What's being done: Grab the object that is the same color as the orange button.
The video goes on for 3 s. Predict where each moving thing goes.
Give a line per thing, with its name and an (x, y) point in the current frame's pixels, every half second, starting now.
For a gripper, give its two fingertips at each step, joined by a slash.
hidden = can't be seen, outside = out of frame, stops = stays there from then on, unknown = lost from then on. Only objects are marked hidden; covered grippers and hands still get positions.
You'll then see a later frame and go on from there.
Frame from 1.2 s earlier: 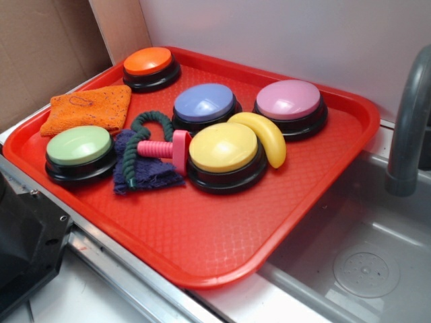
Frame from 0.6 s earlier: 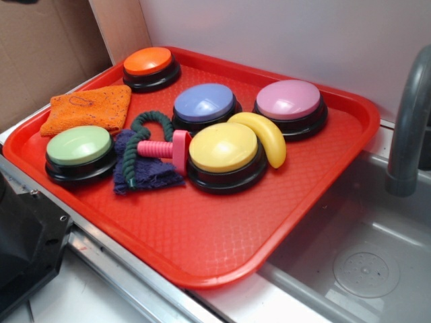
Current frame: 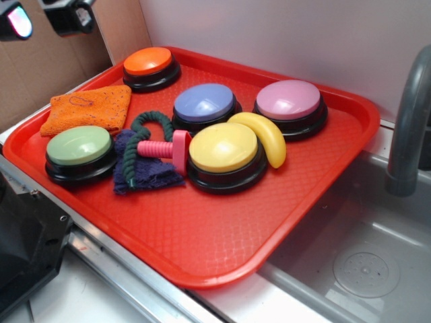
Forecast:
orange cloth: (88, 111) (88, 111) (88, 111) (88, 111) (92, 113) (95, 111) (87, 86)
robot's right gripper: (31, 41)/(80, 37) (43, 76)/(91, 70) (60, 113)/(103, 104) (73, 122)/(113, 112) (86, 123)/(109, 117) (95, 122)/(109, 119) (84, 81)/(99, 79)

